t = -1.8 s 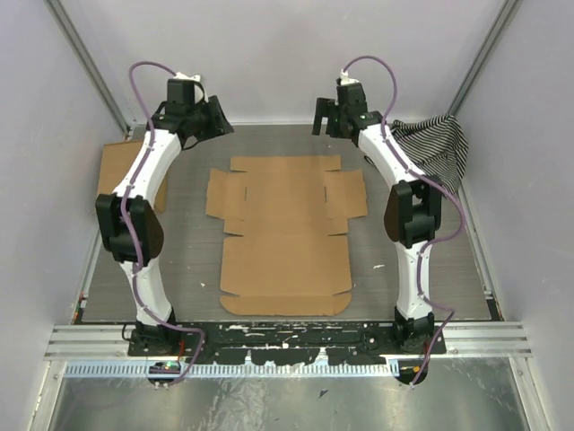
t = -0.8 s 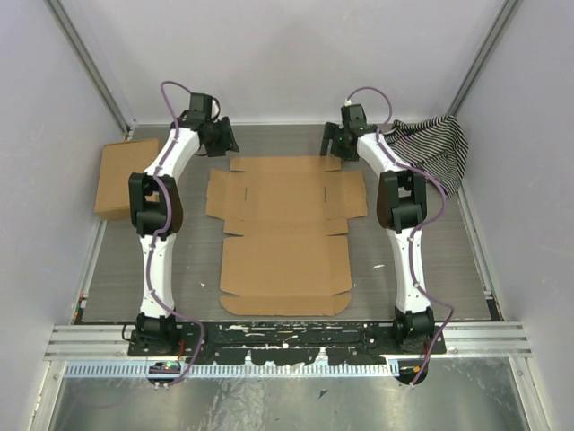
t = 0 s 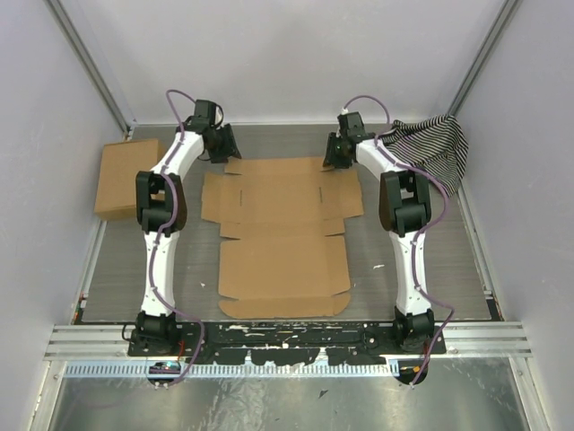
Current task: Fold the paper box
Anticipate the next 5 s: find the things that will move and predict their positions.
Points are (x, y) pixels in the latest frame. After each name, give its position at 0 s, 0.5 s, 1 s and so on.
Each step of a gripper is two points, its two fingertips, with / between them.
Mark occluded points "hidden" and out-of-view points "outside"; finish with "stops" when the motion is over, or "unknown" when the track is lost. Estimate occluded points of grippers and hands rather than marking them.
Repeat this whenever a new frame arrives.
robot's left gripper: (227, 161)/(239, 156) (223, 169)/(234, 165) (230, 166)/(238, 163) (244, 162)/(252, 160) (260, 166)/(267, 164) (251, 170)/(260, 167) (226, 168)/(235, 164) (233, 167)/(242, 163) (232, 169)/(241, 165) (248, 161)/(257, 158) (255, 163)/(264, 159)
robot's right gripper: (324, 165)/(331, 167) (327, 162)/(327, 162) (328, 162)/(329, 162) (330, 164)/(330, 164) (319, 169)/(323, 169) (310, 167)/(318, 167) stops

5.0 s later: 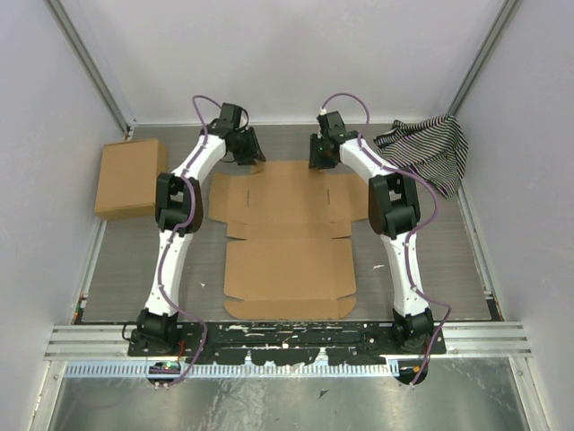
robot's left gripper: (255, 163)/(264, 159) (242, 165)/(253, 161) (222, 214)/(235, 209) (225, 224)/(238, 220) (224, 229)/(237, 225) (227, 233)/(238, 229) (233, 228)/(244, 224) (244, 229)/(255, 226) (251, 232)/(262, 229) (252, 232)/(264, 229) (253, 226)/(265, 223)
robot's right gripper: (309, 168)/(317, 168) (309, 169)/(323, 170) (332, 201)/(355, 205) (332, 225)/(353, 229) (331, 226)/(350, 230) (330, 227)/(348, 230) (328, 220)/(346, 223) (315, 222)/(333, 224) (306, 229)/(323, 230) stops

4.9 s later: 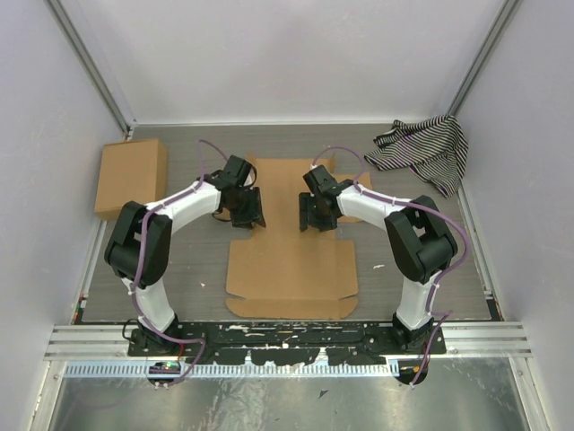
brown die-cut cardboard box blank: (292, 238) (292, 238) (292, 238) (292, 238) (292, 238) (291, 231) (289, 224) (291, 230) (287, 238) stops
robot's left gripper: (252, 227)/(264, 225) (255, 228)/(267, 226) (255, 226)/(267, 224) (249, 163)/(263, 162) (239, 164)/(251, 162) (246, 158)/(251, 157) (244, 161)/(244, 161) (242, 148)/(242, 148) (240, 159)/(240, 159) stops
robot's right gripper: (302, 230)/(319, 230) (302, 230)/(319, 230) (303, 228)/(320, 228) (343, 180)/(363, 185) (343, 191)/(362, 196) (341, 194)/(359, 198) (341, 188)/(360, 192) (346, 163)/(366, 166) (350, 161)/(367, 163) (345, 167)/(359, 169) (351, 174)/(351, 174)

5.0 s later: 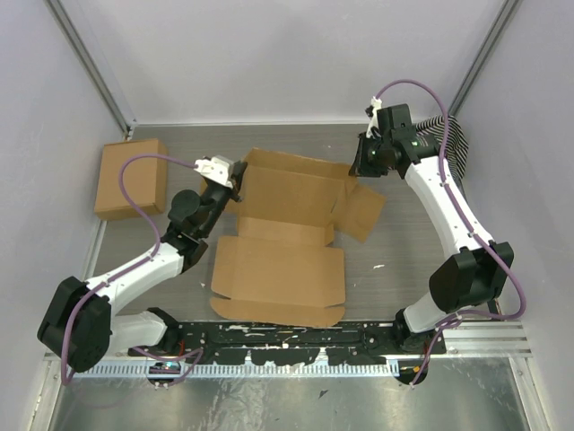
brown die-cut cardboard box blank: (284, 236) (285, 234) (286, 233) (287, 234) (286, 240) (285, 254) (277, 240) (274, 233) (274, 235) (278, 246) (279, 245)
robot's left gripper: (244, 161)/(244, 161) (233, 153)/(241, 155) (230, 172)/(236, 174) (224, 176)/(231, 177) (234, 174)/(234, 174) (227, 195)/(227, 195) (226, 178)/(226, 178) (234, 177)/(234, 177) (235, 171)/(235, 171) (230, 191)/(230, 191) (231, 186)/(231, 186)
robot's right gripper: (351, 174)/(351, 174) (341, 165)/(341, 165) (336, 168)/(336, 168) (337, 170)/(337, 170) (336, 172)/(336, 172) (338, 169)/(351, 169) (382, 168)/(388, 170) (360, 193)/(368, 195) (347, 213)/(359, 214) (331, 215)/(341, 214) (329, 200)/(340, 198)

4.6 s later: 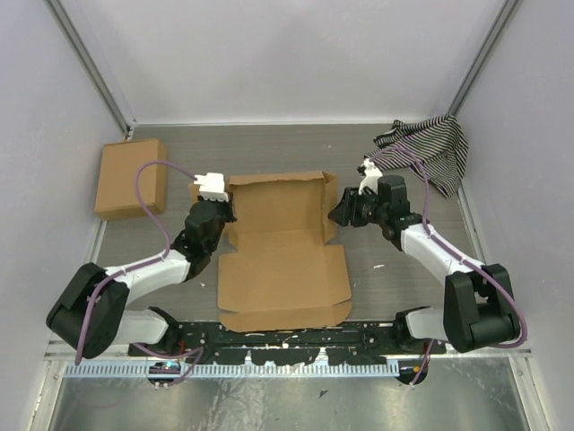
brown die-cut cardboard box blank: (280, 249) (279, 244) (278, 239) (278, 237) (277, 237) (278, 236) (282, 232) (288, 223) (300, 223) (302, 234) (303, 236)
robot's left gripper: (229, 192)/(229, 192) (231, 186)/(231, 186) (233, 191)/(233, 191) (234, 195)/(234, 195) (235, 194)/(235, 194) (236, 194)/(236, 194) (237, 194)/(237, 194) (216, 192)/(226, 191) (179, 174)/(197, 168) (209, 183)/(220, 181) (234, 194)/(242, 195)
robot's right gripper: (330, 215)/(340, 213) (328, 198)/(339, 196) (325, 207)/(336, 205) (329, 208)/(341, 206) (320, 207)/(332, 204) (316, 205)/(326, 202) (332, 200)/(332, 200) (345, 200)/(346, 200) (355, 194)/(356, 194) (349, 199)/(350, 199) (347, 199)/(348, 199)

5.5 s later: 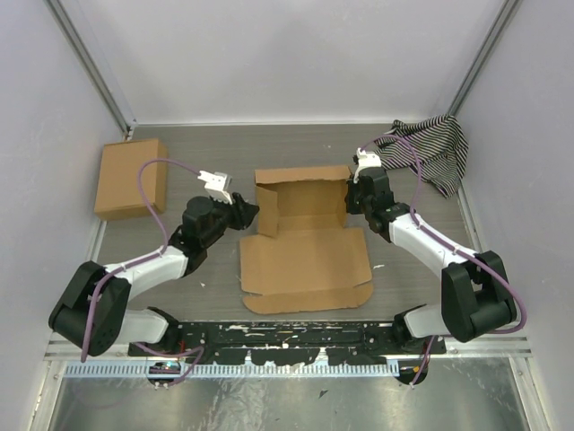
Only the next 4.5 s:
brown die-cut cardboard box blank: (304, 239) (296, 241) (290, 244) (285, 247) (278, 231) (276, 228) (275, 227) (275, 227) (283, 233) (282, 235)
robot's left gripper: (249, 204)/(258, 206) (249, 204)/(259, 206) (244, 190)/(244, 190) (239, 204)/(240, 204) (233, 207)/(242, 206) (227, 183)/(238, 182) (240, 170)/(251, 170) (242, 184)/(253, 184) (244, 195)/(244, 195) (232, 203)/(241, 204)
robot's right gripper: (347, 199)/(347, 199) (343, 200)/(343, 200) (340, 205)/(340, 205) (336, 207)/(337, 207) (327, 198)/(334, 199) (322, 195)/(333, 197) (323, 192)/(335, 195) (324, 202)/(330, 203) (331, 200)/(332, 200) (327, 203)/(333, 203)

